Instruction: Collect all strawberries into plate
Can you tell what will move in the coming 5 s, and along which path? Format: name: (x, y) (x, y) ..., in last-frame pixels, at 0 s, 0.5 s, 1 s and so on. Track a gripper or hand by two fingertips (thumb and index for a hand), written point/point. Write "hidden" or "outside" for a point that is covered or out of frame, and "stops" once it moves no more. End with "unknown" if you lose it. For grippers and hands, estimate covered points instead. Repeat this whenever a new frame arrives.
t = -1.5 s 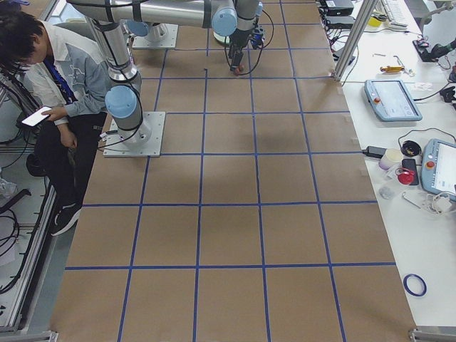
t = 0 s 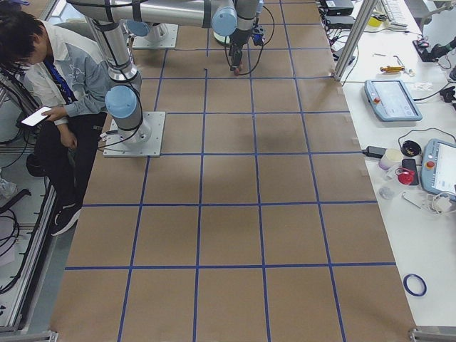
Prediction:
robot's left gripper: (232, 60)/(232, 61) (230, 52)/(230, 52) (231, 54)/(232, 59) (237, 52)/(241, 60) (235, 51)/(246, 59) (233, 54)/(245, 61) (234, 57)/(246, 63) (235, 61)/(243, 65) (238, 60)/(242, 62) (236, 40)/(239, 44) (233, 24)/(234, 28)

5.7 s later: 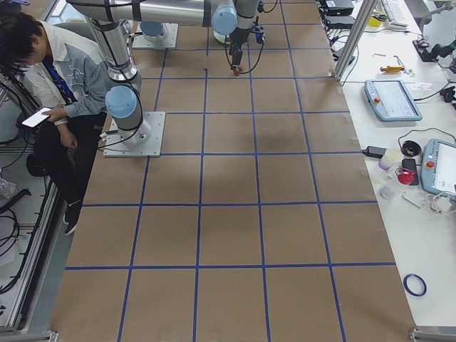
robot's left gripper: (235, 21)/(239, 31) (239, 28)/(248, 36) (239, 42)/(253, 48) (240, 54)/(255, 58) (235, 62)/(250, 66) (235, 67)/(246, 70) (239, 66)/(245, 68) (243, 49)/(247, 52) (240, 31)/(242, 35) (234, 28)/(236, 33) (236, 23)/(237, 35)

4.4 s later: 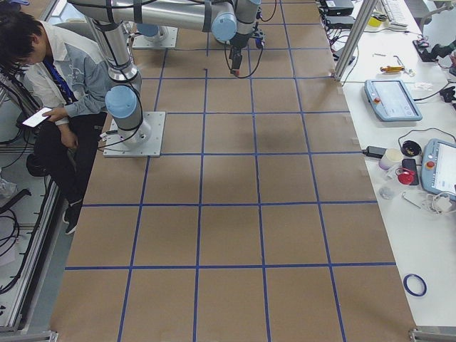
robot's left gripper: (235, 28)/(236, 33) (235, 24)/(237, 35) (241, 30)/(240, 42) (244, 45)/(238, 54) (246, 55)/(237, 61) (243, 64)/(233, 68) (241, 68)/(233, 71) (240, 69)/(236, 71) (245, 54)/(242, 56) (241, 33)/(238, 35) (236, 29)/(233, 31)
robot's right gripper: (231, 60)/(232, 73) (231, 60)/(232, 74) (231, 61)/(232, 75) (232, 63)/(233, 76) (232, 68)/(235, 80) stops

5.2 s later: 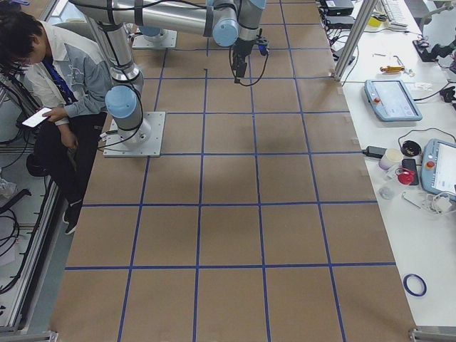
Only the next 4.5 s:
smartphone: (37, 117) (37, 115) (37, 114) (39, 115) (48, 125) (57, 135) (59, 143) (55, 148) stops
hand on the left: (77, 145)/(74, 149) (76, 139)/(73, 144) (75, 134)/(71, 139) (75, 130)/(70, 135) outside outside outside outside outside outside
hand on the right: (42, 115)/(40, 120) (42, 114)/(40, 118) (42, 112)/(40, 117) (43, 112)/(42, 118) (49, 121)/(48, 126) (55, 129)/(54, 134) (55, 136)/(56, 140) (50, 143)/(54, 145) stops
robot's left gripper: (237, 27)/(232, 30) (247, 14)/(242, 22) (249, 4)/(249, 14) outside outside outside/(235, 5) outside/(236, 1) stops
robot's right gripper: (234, 71)/(237, 83) (235, 68)/(237, 81) (237, 58)/(238, 70) (237, 51)/(238, 64) (237, 50)/(238, 62) (237, 48)/(238, 61) (236, 48)/(238, 61) (237, 47)/(239, 60) (239, 44)/(240, 57) (240, 44)/(241, 58)

